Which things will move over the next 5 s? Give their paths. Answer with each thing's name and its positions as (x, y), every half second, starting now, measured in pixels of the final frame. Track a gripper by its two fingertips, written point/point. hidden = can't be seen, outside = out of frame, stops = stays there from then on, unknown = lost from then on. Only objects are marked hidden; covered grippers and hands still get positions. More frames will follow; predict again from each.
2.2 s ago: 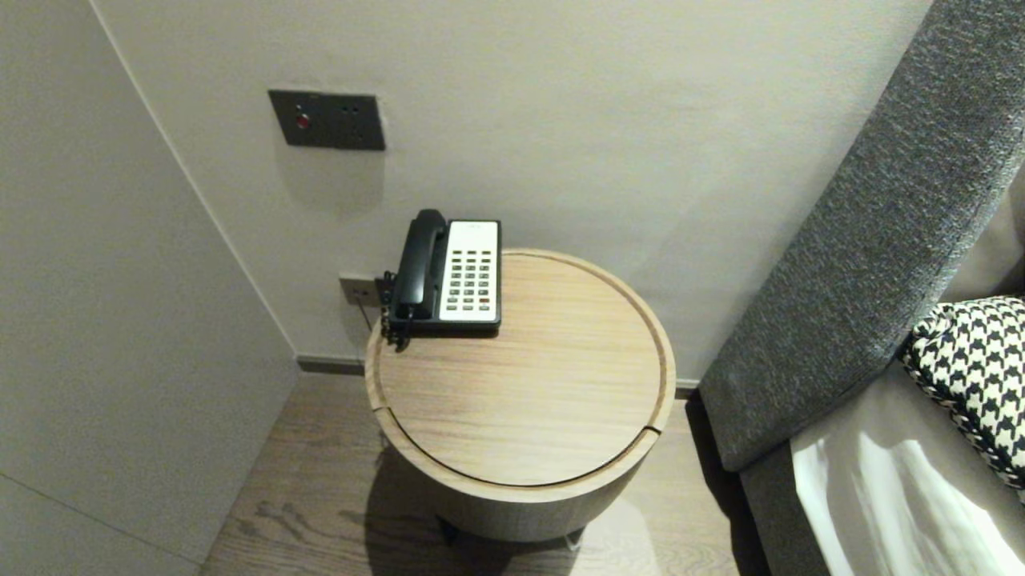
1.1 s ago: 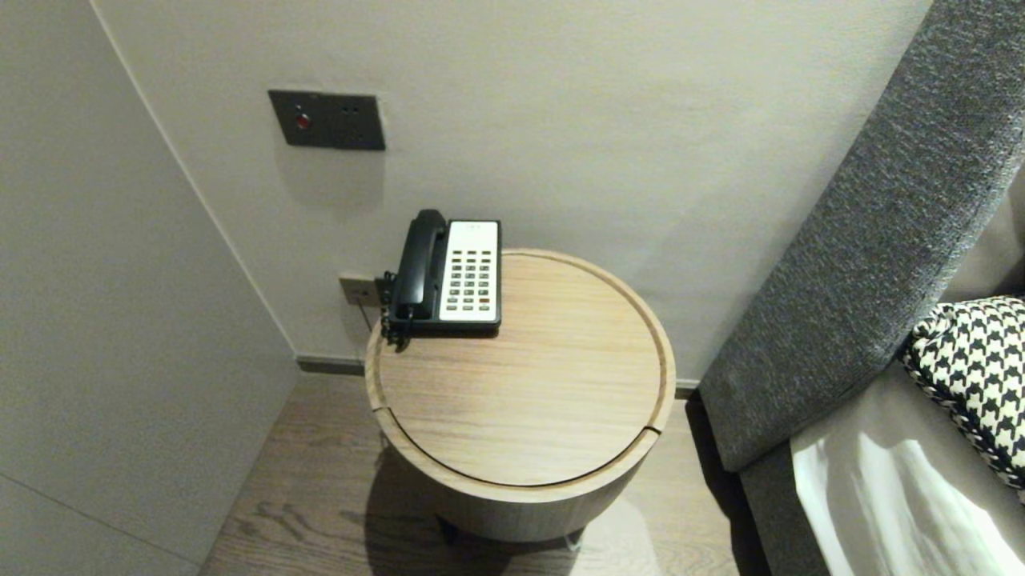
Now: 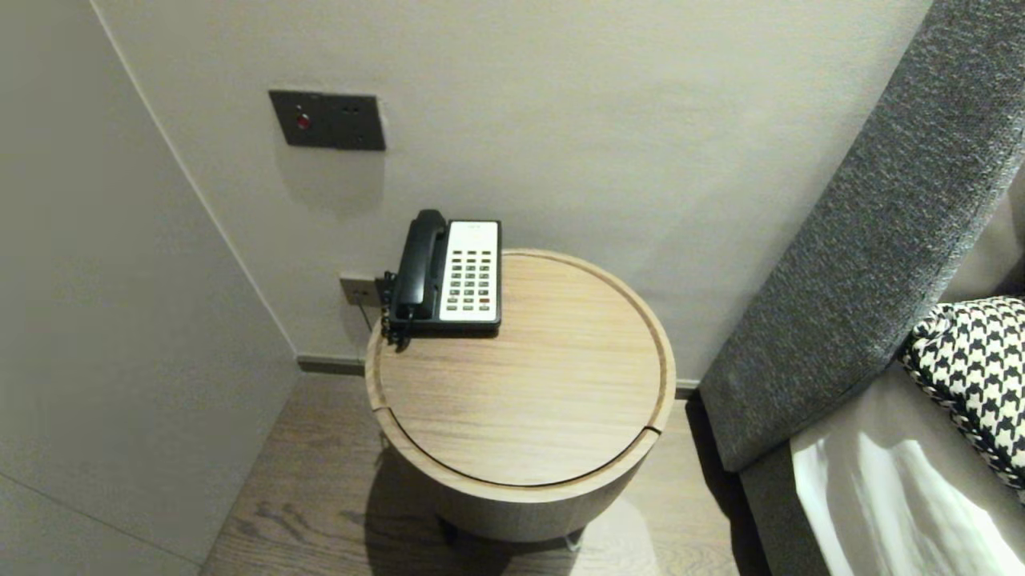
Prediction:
wooden drawer with curved front: (516, 438) (516, 438) (516, 438) (516, 438) (516, 438) (516, 438) (515, 460) (513, 497) (512, 534) (511, 557) (511, 563)
gold tissue pack: hidden hidden hidden hidden hidden hidden (505, 490) (503, 510) (500, 544) (498, 565) (498, 570)
robot's left gripper: outside (34, 489)/(36, 489) (259, 419)/(261, 418) (389, 397)/(390, 396) (422, 425)/(424, 424) (432, 441)/(433, 441) (433, 475)/(434, 474) (420, 507)/(421, 507) (398, 567)/(400, 567) outside outside

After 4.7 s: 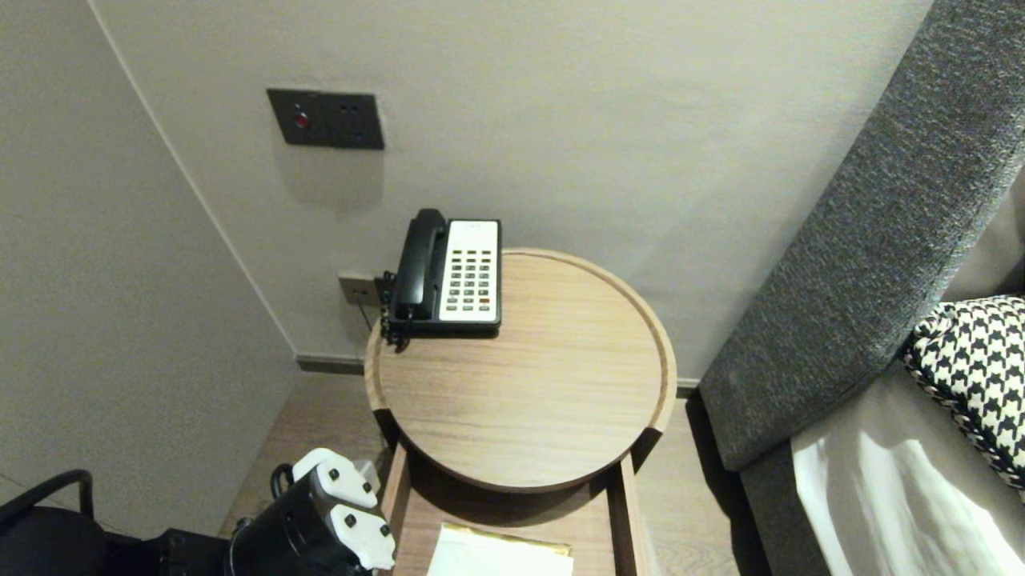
robot's left gripper: outside outside outside outside outside (394, 570)/(396, 571) (400, 569)/outside (415, 544)/outside (441, 521)/outside (449, 532)/outside (453, 550)/outside

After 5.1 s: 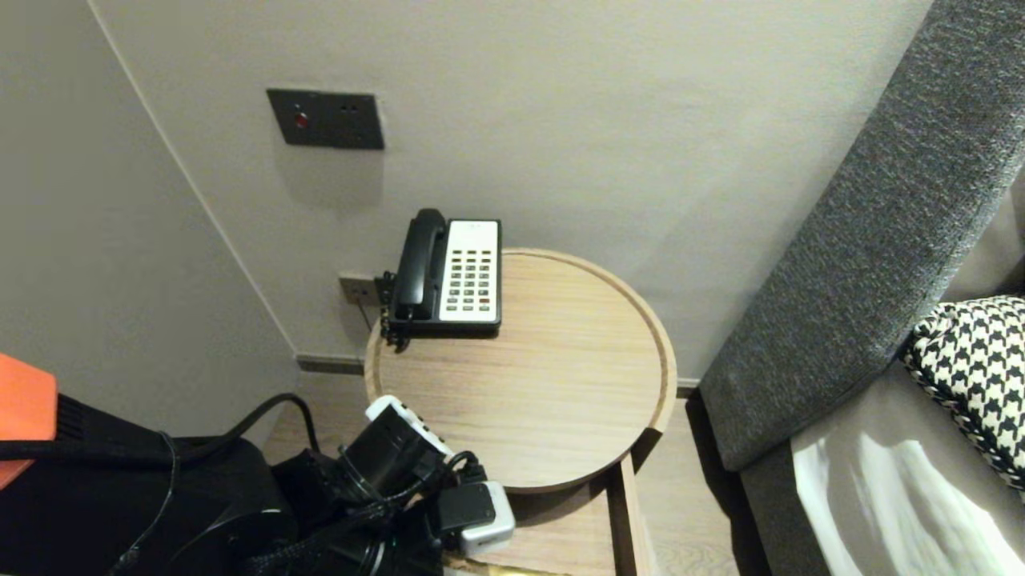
robot's left gripper: (456, 551)/outside (462, 525)/outside (463, 517)/outside (464, 547)/outside (470, 570)/outside outside outside outside outside outside (480, 571)/outside

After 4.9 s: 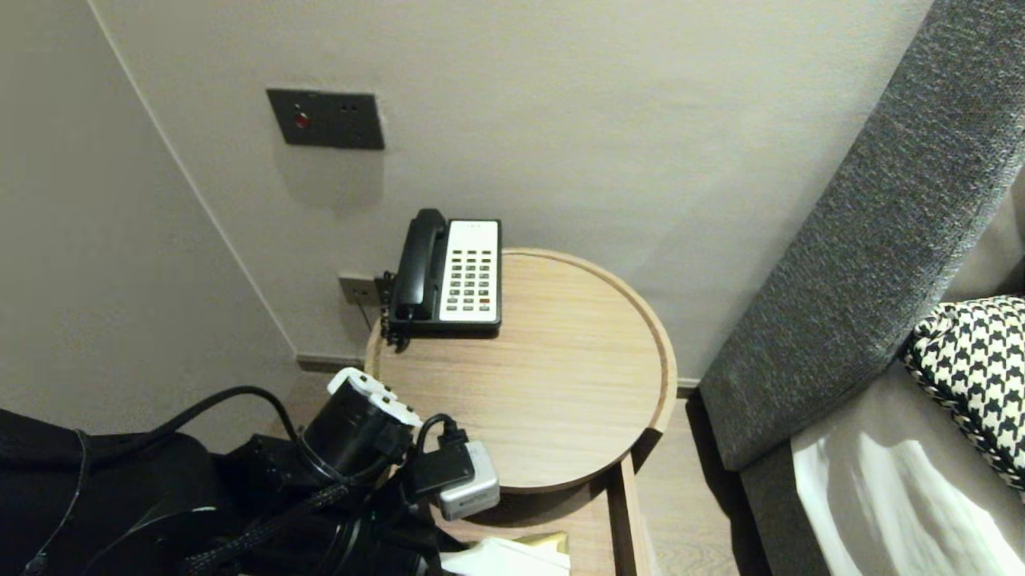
gold tissue pack: (506, 573) (519, 549) (512, 459) (496, 398) stops
robot's left gripper: (479, 572)/outside (488, 540)/(496, 563) (491, 435)/(502, 448) (462, 364)/(475, 369) (465, 364)/(481, 369) (450, 354)/(499, 369) (430, 319)/(497, 334) (303, 316)/(363, 318) (107, 375)/(109, 374) outside outside

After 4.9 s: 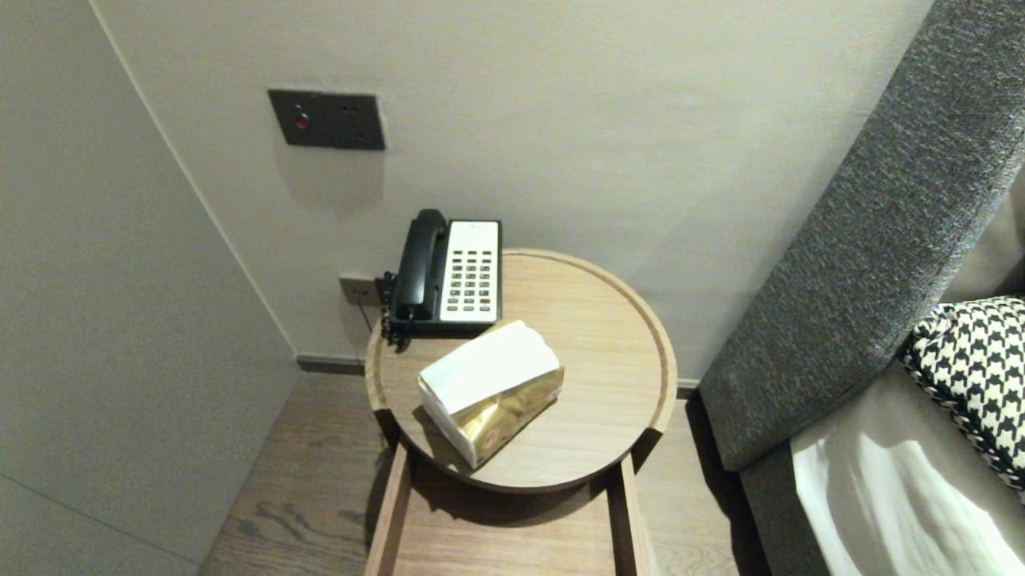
wooden drawer with curved front: (511, 573) (511, 573) (511, 573) (511, 573) (511, 573) (511, 573) (511, 573) (511, 573) (511, 562) (512, 527) (514, 478)
robot's left gripper: outside outside outside outside outside (47, 547)/(50, 547) outside outside outside outside (387, 516)/(389, 516)

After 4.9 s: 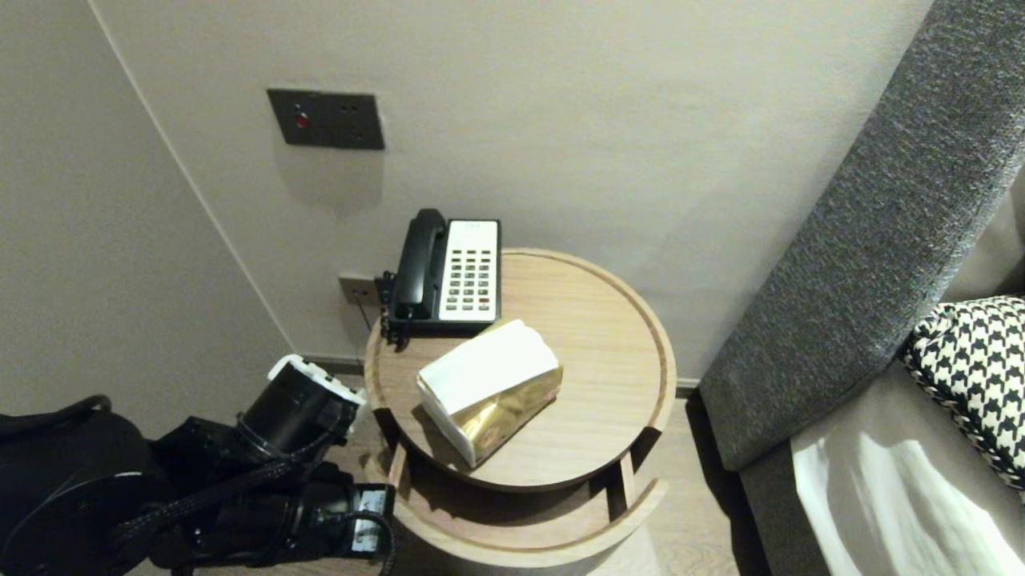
wooden drawer with curved front: (514, 483) (516, 446) stops
robot's left gripper: (388, 523)/(389, 523) (392, 467)/(394, 467) (399, 454)/(401, 454) (373, 477)/(375, 477) (293, 516)/(295, 516) (120, 502)/(123, 501) outside outside outside outside outside

